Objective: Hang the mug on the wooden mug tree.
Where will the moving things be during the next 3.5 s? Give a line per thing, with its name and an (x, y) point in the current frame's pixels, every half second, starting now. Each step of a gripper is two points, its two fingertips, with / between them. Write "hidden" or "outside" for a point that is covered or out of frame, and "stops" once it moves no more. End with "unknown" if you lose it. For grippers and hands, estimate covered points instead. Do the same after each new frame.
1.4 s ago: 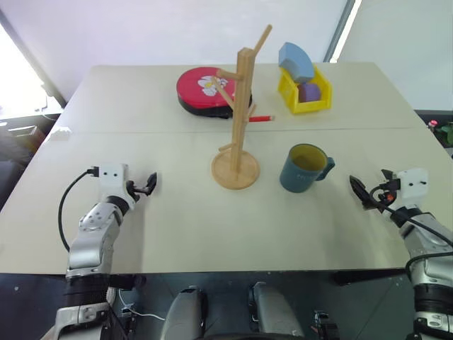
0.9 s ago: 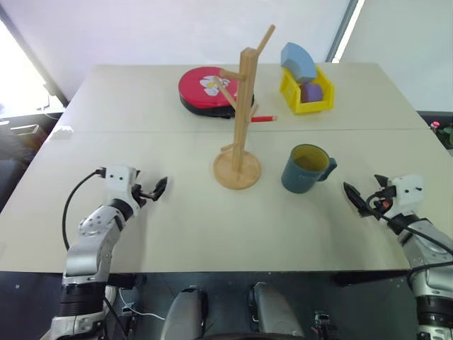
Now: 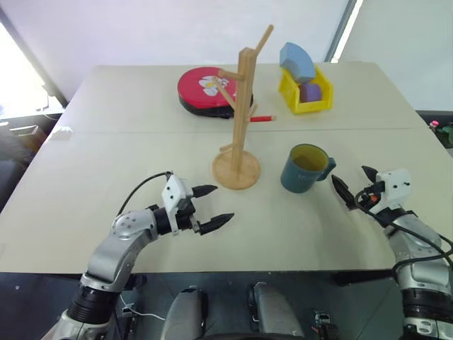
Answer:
teal mug with yellow-green interior: (306, 168) (306, 168) (301, 167) (299, 173) (285, 164) (271, 150) (263, 147) (257, 145)
left gripper: (218, 187)/(234, 214) (219, 187)/(236, 215) (219, 186)/(236, 213) (218, 185)/(235, 211) (215, 180)/(232, 206) (210, 170)/(228, 198) (205, 159)/(223, 187) (202, 149)/(220, 178)
right gripper: (331, 174)/(362, 166) (322, 175)/(351, 164) (313, 172)/(338, 157) (313, 169)/(322, 162) (300, 150)/(304, 144) (286, 127)/(289, 121) (275, 123)/(278, 118) (265, 120)/(268, 115)

